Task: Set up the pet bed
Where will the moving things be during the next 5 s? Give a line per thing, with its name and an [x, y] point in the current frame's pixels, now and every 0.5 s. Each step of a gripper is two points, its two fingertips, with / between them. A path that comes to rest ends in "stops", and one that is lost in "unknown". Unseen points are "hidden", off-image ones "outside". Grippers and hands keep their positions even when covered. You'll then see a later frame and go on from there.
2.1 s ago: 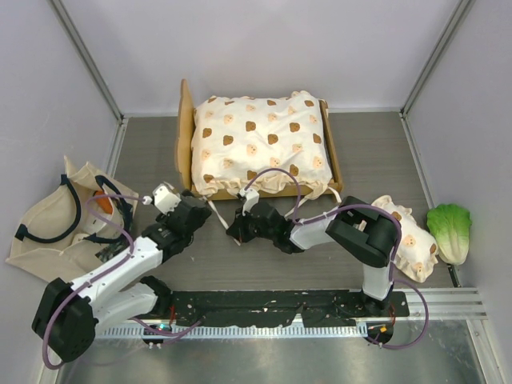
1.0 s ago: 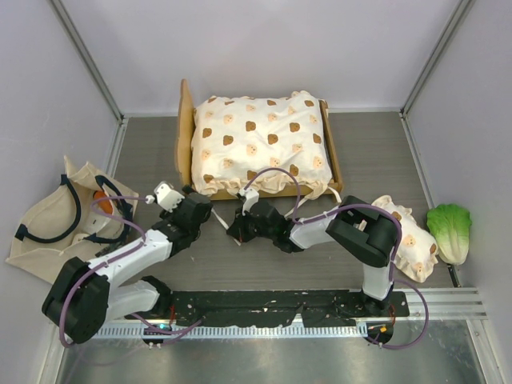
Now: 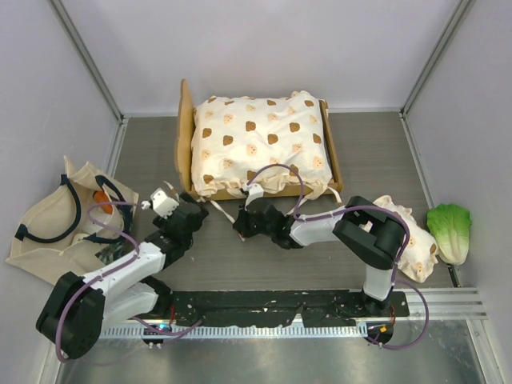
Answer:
robot's left gripper: [181, 220]/[199, 203] [183, 217]/[202, 202] [183, 215]/[199, 198] [177, 206]/[191, 188] [172, 206]/[178, 185] [180, 200]/[182, 177] [185, 208]/[185, 189] [182, 196]/[186, 178] [190, 205]/[204, 192] [187, 194]/[200, 189] [176, 198]/[195, 196]
robot's right gripper: [235, 225]/[235, 225] [234, 225]/[234, 225] [234, 224]/[234, 224] [235, 221]/[235, 221] [232, 218]/[232, 218] [231, 217]/[232, 217] [232, 217]/[232, 217] [231, 217]/[231, 217] [231, 217]/[231, 217] [227, 216]/[227, 216] [227, 215]/[227, 215]

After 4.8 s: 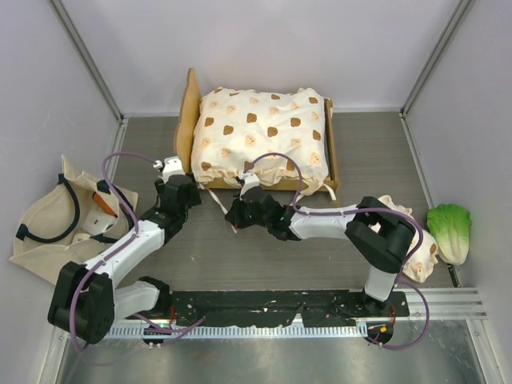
wooden pet bed frame: [257, 134] [257, 134] [257, 134] [257, 134] [259, 138] [261, 145] stops
large bear-print mattress with ties: [260, 138] [260, 138] [260, 138] [260, 138] [261, 141] [264, 148] stops
small frilled bear-print pillow: [399, 238] [399, 238] [399, 238] [399, 238] [399, 238] [399, 238] [399, 238] [399, 238] [399, 237] [395, 232] [371, 202]
robot's left gripper: [174, 195]/[193, 190] [176, 195]/[195, 194] [149, 162]/[180, 155] [151, 143]/[182, 139] [146, 146]/[177, 141] [149, 138]/[180, 136] [158, 140]/[189, 142] [171, 145]/[199, 147] stops
robot's right gripper: [227, 217]/[227, 217] [226, 217]/[237, 214] [285, 171]/[303, 172] [336, 164]/[349, 168] [334, 171]/[337, 172] [333, 191]/[337, 191] [340, 185]/[352, 185] [389, 193]/[395, 220] [418, 219]/[413, 247] [405, 240]/[405, 241] [412, 195]/[412, 195]

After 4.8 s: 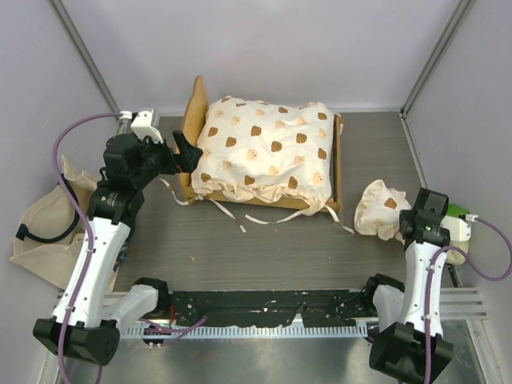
small frilled bear-print pillow: [388, 213] [334, 178] [280, 144] [254, 149] [251, 165] [250, 167] [250, 167] [250, 167] [250, 167] [250, 167] [236, 139]
robot's left gripper: [174, 149]/[202, 150] [159, 149]/[189, 148] [155, 153]/[185, 151] [147, 155]/[179, 153] [148, 156]/[180, 154] [148, 158]/[180, 155] stops
robot's right gripper: [406, 220]/[406, 220] [401, 148]/[401, 148] [308, 115]/[308, 115] [260, 138]/[260, 138] [246, 142]/[261, 140] [255, 135]/[273, 134] [245, 149]/[259, 149] [254, 150]/[255, 150] [248, 144]/[266, 145] [252, 150]/[256, 150] [244, 133]/[245, 133]

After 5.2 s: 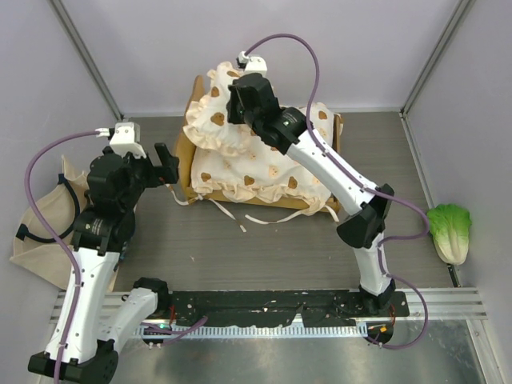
small frilled bear-print pillow: [223, 111] [223, 126] [220, 131] [219, 133] [222, 132] [222, 132] [222, 133] [222, 133] [222, 133] [221, 132] [220, 126]
robot's left gripper: [145, 159]/[177, 158] [140, 162]/[174, 160] [145, 162]/[177, 160] [145, 162]/[178, 160] [167, 134]/[197, 135] [213, 131]/[236, 133] [225, 133]/[231, 134] [220, 131]/[240, 136] [211, 116]/[237, 124] [224, 127]/[228, 128] [219, 109]/[220, 109]
robot's right gripper: [229, 107]/[229, 107] [228, 125]/[229, 125] [222, 126]/[222, 126] [211, 123]/[222, 121] [260, 113]/[275, 112] [293, 153]/[307, 154] [293, 167]/[307, 168] [292, 170]/[306, 171] [289, 174]/[302, 175] stops

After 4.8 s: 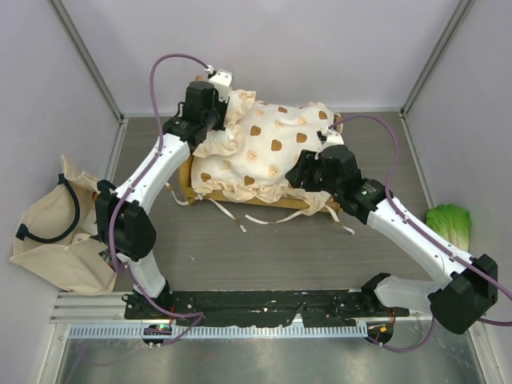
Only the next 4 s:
robot's left gripper: [222, 115]/[222, 115] [218, 124]/[219, 125] [203, 111]/[231, 119] [211, 134]/[237, 136] [199, 164]/[224, 158] [181, 181]/[209, 175] [179, 187]/[207, 182] stops
robot's right gripper: [287, 176]/[300, 177] [285, 177]/[299, 178] [292, 173]/[306, 174] [310, 170]/[325, 173] [340, 165]/[365, 174] [365, 168]/[385, 183] [333, 177]/[351, 184] [337, 184]/[347, 186] [347, 178]/[355, 178]

